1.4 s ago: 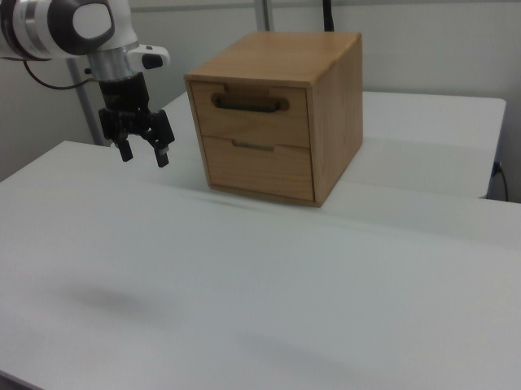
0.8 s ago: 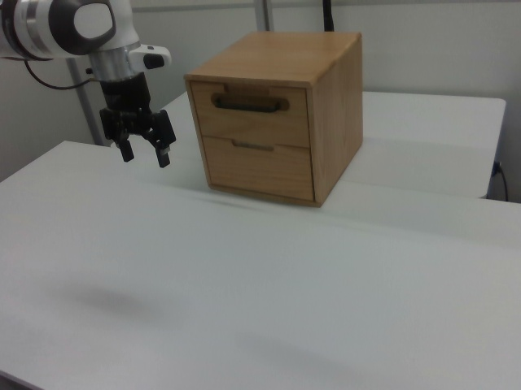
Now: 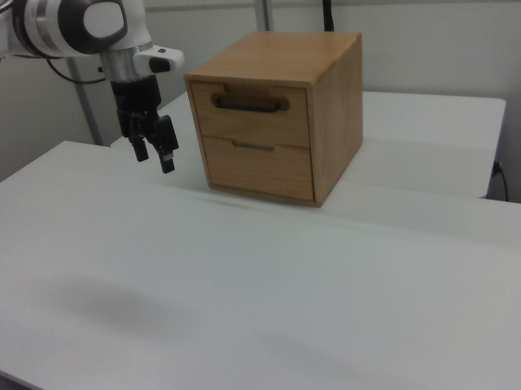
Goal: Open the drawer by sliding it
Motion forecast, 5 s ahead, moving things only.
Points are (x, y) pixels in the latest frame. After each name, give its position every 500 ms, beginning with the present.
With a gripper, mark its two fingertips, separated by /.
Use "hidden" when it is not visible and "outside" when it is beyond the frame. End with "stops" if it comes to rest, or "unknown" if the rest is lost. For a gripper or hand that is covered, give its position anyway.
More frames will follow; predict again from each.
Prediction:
wooden drawer with black handle: (259, 106) (259, 106) (259, 106) (259, 106) (259, 106) (259, 106) (259, 106) (259, 106) (259, 106) (259, 106) (252, 114)
gripper: (170, 171)/(146, 162) (169, 161)/(159, 143) (181, 150)/(184, 124) (198, 138)/(207, 107) (217, 126)/(225, 91) (231, 120)/(237, 87) (237, 123)/(242, 100) (244, 122)/(247, 106) (244, 115)/(246, 105) (245, 112)/(246, 105) (242, 114)/(243, 107)

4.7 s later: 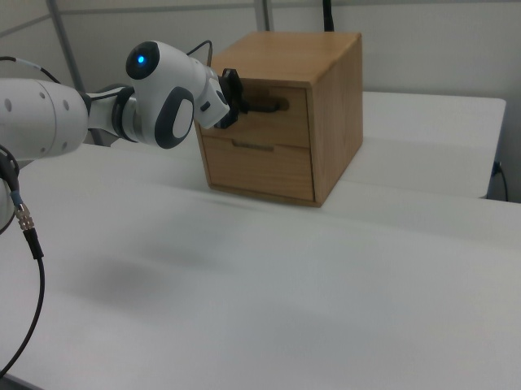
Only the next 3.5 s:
wooden drawer with black handle: (259, 106) (249, 118) (239, 129) (231, 138) stops
gripper: (245, 112)/(246, 106) (237, 117)/(239, 111) (212, 138)/(214, 131) (198, 149)/(200, 142) (192, 152)/(195, 144) (168, 143)/(182, 107) (152, 146)/(157, 114) (146, 174)/(113, 167)

